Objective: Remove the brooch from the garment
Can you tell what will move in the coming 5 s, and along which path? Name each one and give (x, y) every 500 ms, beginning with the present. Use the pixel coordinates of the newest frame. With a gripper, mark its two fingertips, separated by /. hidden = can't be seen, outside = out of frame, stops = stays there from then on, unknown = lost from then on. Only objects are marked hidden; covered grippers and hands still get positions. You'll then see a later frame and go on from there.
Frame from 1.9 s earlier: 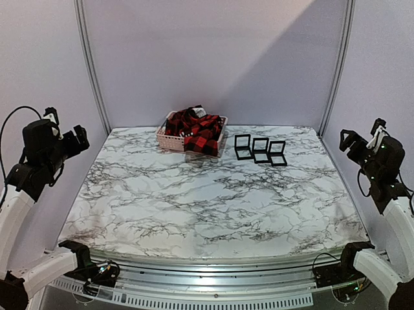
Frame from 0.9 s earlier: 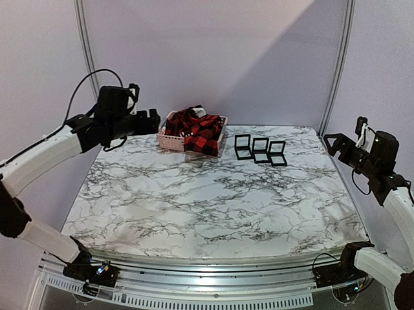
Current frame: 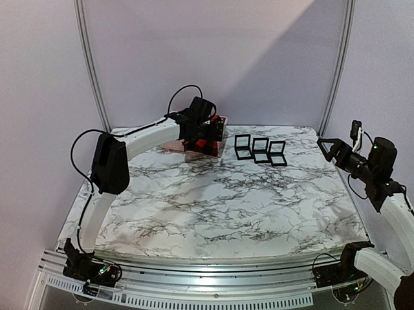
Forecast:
red and black plaid shirt: (195, 129) (195, 129) (192, 122) (178, 89) (175, 133) (175, 175) (182, 183) (189, 192) (201, 189) (215, 205) (215, 205)
robot's left gripper: (196, 130)/(219, 132) (197, 135)/(210, 136) (202, 127)/(203, 127) (156, 21)/(157, 20) (146, 94)/(146, 94) (157, 178)/(158, 178) (187, 200)/(187, 201) (195, 207)/(197, 209) (151, 155)/(169, 159) (157, 173)/(178, 167) (170, 163)/(189, 156)
robot's right gripper: (318, 141)/(331, 149) (319, 141)/(331, 149) (319, 141)/(331, 149) (319, 142)/(330, 150) (315, 147)/(326, 155) (270, 154)/(283, 158) (201, 157)/(216, 162) (192, 180)/(193, 181) (226, 159)/(226, 159) (251, 194)/(251, 194) (252, 196)/(253, 196)

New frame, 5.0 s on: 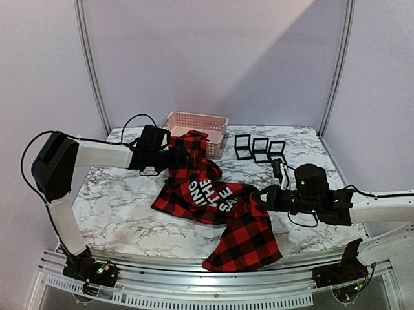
red and black plaid shirt: (215, 205) (215, 204) (206, 183) (190, 148) (183, 143) (188, 175) (187, 169) (161, 153) (149, 144) (178, 171) (190, 186)
robot's left gripper: (170, 163)/(189, 156) (179, 160)/(179, 160) (172, 129)/(172, 128) (103, 45)/(103, 45) (82, 38)/(82, 38) (130, 125)/(130, 125) (100, 97)/(101, 96) (44, 79)/(45, 79) (17, 51)/(18, 51) (93, 87)/(93, 87) (129, 117)/(130, 116)
robot's right gripper: (252, 196)/(253, 196) (254, 194)/(254, 194) (253, 163)/(254, 163) (275, 115)/(275, 115) (269, 110)/(269, 109) (235, 165)/(236, 165) (235, 148)/(235, 148) (236, 138)/(236, 138) (256, 113)/(256, 113) (233, 147)/(233, 147) (240, 164)/(241, 164)

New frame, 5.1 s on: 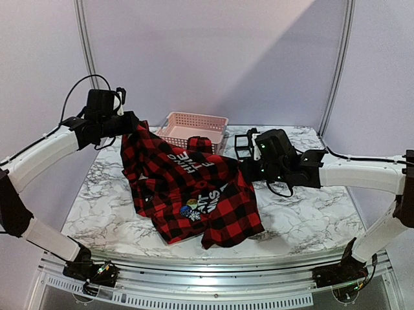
red and black plaid shirt: (191, 189) (191, 190) (191, 190) (191, 190) (191, 190) (191, 190) (191, 190) (191, 190) (188, 191) (183, 196) (183, 196)
robot's left gripper: (129, 122)/(137, 121) (110, 136)/(133, 130) (126, 200)/(149, 196) (141, 229)/(163, 224) (152, 234)/(170, 231) (156, 236)/(172, 233) (164, 236)/(175, 234) (167, 233)/(168, 233) (143, 214)/(143, 214) (140, 219)/(140, 219) (140, 219)/(140, 219)
robot's right gripper: (240, 167)/(244, 167) (245, 171)/(265, 174) (250, 206)/(267, 208) (245, 212)/(261, 215) (246, 215)/(262, 218) (251, 217)/(265, 219) (250, 217)/(265, 220) (254, 220)/(258, 220) (267, 197)/(271, 198) (243, 220)/(256, 218) (231, 226)/(243, 224)

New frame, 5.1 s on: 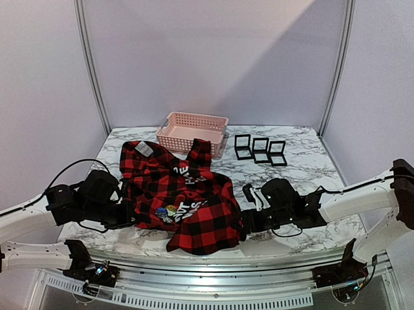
red and black plaid shirt: (183, 196) (182, 196) (192, 197) (196, 201) (196, 204) (195, 207) (194, 208) (194, 208) (194, 208) (193, 206) (193, 202)
robot's left gripper: (140, 219)/(140, 219) (140, 219)/(140, 219) (131, 214)/(131, 214) (117, 218)/(118, 218) (104, 216)/(123, 219) (129, 193)/(154, 191) (148, 175)/(173, 177) (148, 177)/(172, 179) (151, 184)/(170, 188) (160, 184)/(160, 184) (156, 179)/(156, 179)
robot's right gripper: (231, 226)/(242, 224) (236, 219)/(237, 219) (270, 196)/(270, 196) (285, 193)/(286, 193) (275, 186)/(289, 184) (267, 191)/(288, 193) (269, 228)/(288, 230) (266, 235)/(283, 237) (268, 234)/(280, 235) (276, 229)/(278, 230) (287, 218)/(288, 218)

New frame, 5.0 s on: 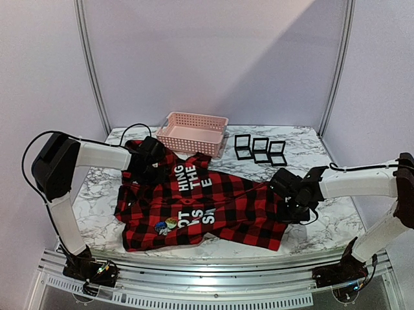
robot's left gripper: (156, 179)/(157, 179) (157, 169)/(157, 169) (145, 159)/(164, 157) (116, 189)/(139, 183) (104, 208)/(124, 201) (120, 216)/(127, 212) (128, 215)/(128, 214) (126, 214)/(127, 214) (123, 211)/(123, 211) (111, 210)/(128, 199) (127, 205)/(145, 197)
robot's right gripper: (286, 219)/(287, 219) (288, 208)/(296, 208) (277, 219)/(292, 220) (273, 235)/(287, 236) (274, 239)/(286, 239) (280, 238)/(283, 238) (287, 238)/(287, 238) (297, 237)/(298, 237) (299, 239)/(299, 239) (287, 228)/(307, 227) (255, 204)/(275, 204)

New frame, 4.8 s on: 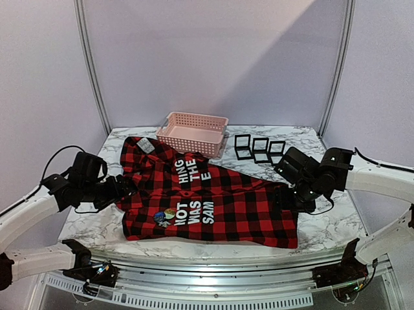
robot's left gripper: (115, 199)/(132, 189) (139, 217)/(158, 211) (140, 235)/(159, 230) (135, 232)/(156, 227) (124, 213)/(147, 207) (117, 223)/(139, 215) (125, 224)/(143, 216) (128, 224)/(142, 217) stops
robot's right gripper: (273, 207)/(294, 208) (229, 210)/(244, 210) (217, 228)/(229, 228) (221, 234)/(233, 233) (196, 211)/(209, 209) (178, 211)/(189, 207) (169, 213)/(176, 208) (160, 223)/(166, 216) (159, 231)/(164, 225) stops

